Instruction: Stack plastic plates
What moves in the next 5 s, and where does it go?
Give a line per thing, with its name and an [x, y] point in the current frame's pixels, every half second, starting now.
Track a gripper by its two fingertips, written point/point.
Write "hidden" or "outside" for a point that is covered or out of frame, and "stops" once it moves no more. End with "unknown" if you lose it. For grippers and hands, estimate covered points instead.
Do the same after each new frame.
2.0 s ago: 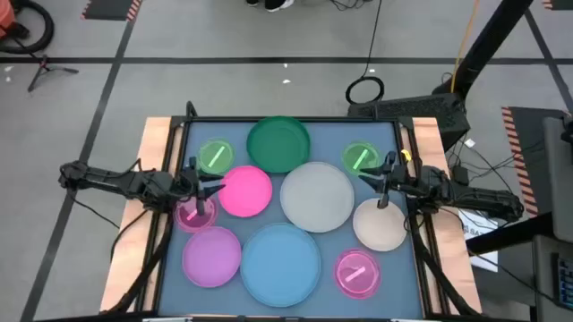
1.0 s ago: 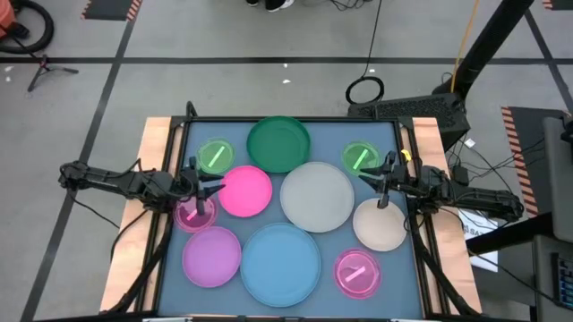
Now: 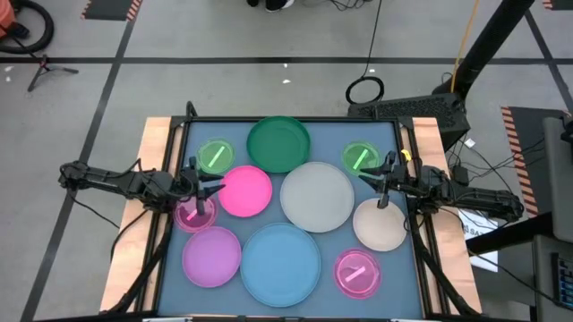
robot's left gripper: [224, 178]/[226, 186] [224, 178]/[226, 186] [224, 180]/[225, 188] [224, 176]/[226, 184] [216, 162]/[218, 171] [211, 158]/[212, 166] [202, 150]/[205, 158] [203, 150]/[206, 159] [200, 148]/[201, 156] stops
robot's right gripper: [359, 177]/[360, 172] [359, 177]/[360, 172] [359, 177]/[360, 172] [359, 178]/[359, 174] [361, 180]/[361, 176] [348, 165]/[349, 161] [318, 173]/[319, 168] [296, 199]/[296, 194] [284, 213]/[283, 207] [273, 216]/[272, 210] [269, 226]/[268, 215]

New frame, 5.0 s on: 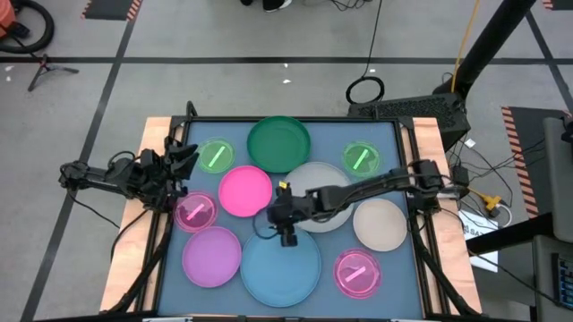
large blue plate: [281, 265] [281, 265] [281, 265] [280, 265] [280, 266] [287, 257] [302, 227] [308, 199] [314, 194] [318, 197] [320, 199]
robot's right gripper: [269, 226]/[268, 215] [273, 228]/[272, 217] [274, 226]/[274, 216] [274, 225]/[274, 222] [276, 223]/[276, 223] [281, 216]/[281, 216] [300, 180]/[300, 180] [311, 155]/[311, 155] [319, 156]/[319, 155] [321, 155]/[322, 151] [315, 160]/[316, 156]

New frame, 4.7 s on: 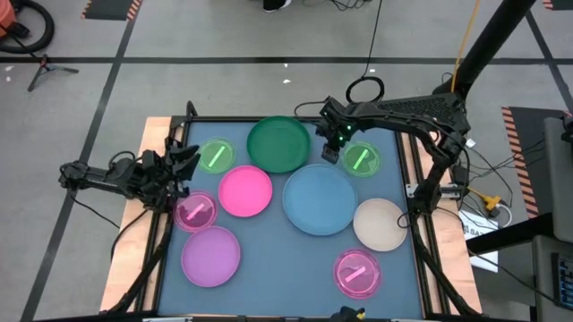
robot's left gripper: [199, 147]/[200, 155] [202, 147]/[204, 155] [202, 145]/[204, 152] [202, 144]/[205, 152] [208, 147]/[211, 154] [240, 153]/[243, 159] [253, 128]/[258, 134] [241, 116]/[246, 120] [246, 122]/[251, 125] [245, 122]/[255, 127] [248, 129]/[258, 134]
robot's right gripper: [322, 154]/[324, 150] [311, 173]/[311, 169] [325, 188]/[325, 188] [323, 184]/[323, 184] [320, 174]/[320, 174] [311, 159]/[311, 159] [316, 159]/[316, 159] [322, 161]/[322, 161] stops

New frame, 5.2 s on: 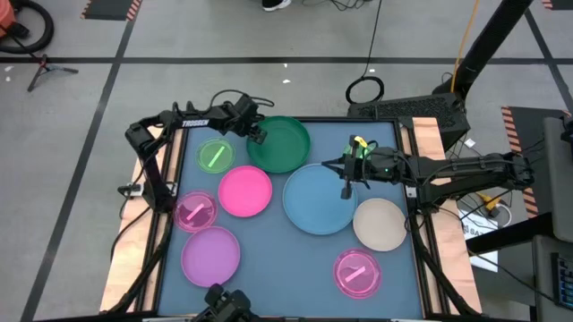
dark green plate: [278, 144] [278, 144] [278, 144] [278, 144] [278, 144] [278, 144] [276, 144] [279, 143] [284, 141] [287, 134] [299, 176]
robot's left gripper: [249, 129]/[258, 134] [248, 129]/[258, 134] [250, 130]/[259, 135] [249, 129]/[259, 135] [250, 128]/[260, 133] [250, 129]/[259, 135] [252, 133]/[262, 138] [256, 133]/[261, 136] [260, 122]/[260, 122] [262, 112]/[263, 113] [279, 147]/[280, 147]

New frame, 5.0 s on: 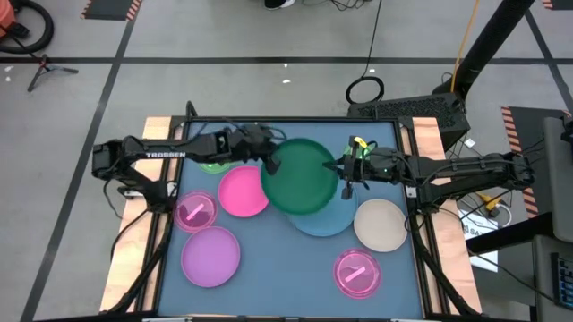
dark green plate: [299, 176] [307, 195] [310, 199] [311, 198] [312, 197] [319, 198] stops
robot's left gripper: [279, 147]/[280, 147] [290, 168]/[290, 168] [292, 168]/[292, 169] [292, 168]/[293, 169] [292, 167]/[293, 168] [289, 163]/[295, 171] [280, 170]/[284, 181] [260, 193]/[261, 205] [259, 203]/[260, 215] [254, 207]/[255, 218] [255, 212]/[255, 212]

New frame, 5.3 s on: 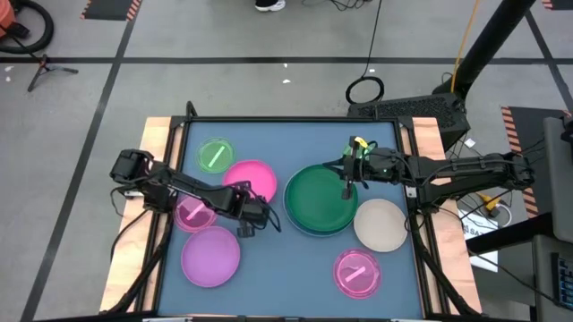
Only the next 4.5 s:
bright pink plate: [249, 185] [270, 187] [291, 189] [312, 191] [312, 191] [312, 191] [312, 191] [317, 198] [319, 192] [321, 194]
robot's left gripper: [253, 209]/[253, 210] [278, 207]/[278, 207] [298, 211]/[298, 211] [306, 217]/[306, 218] stops

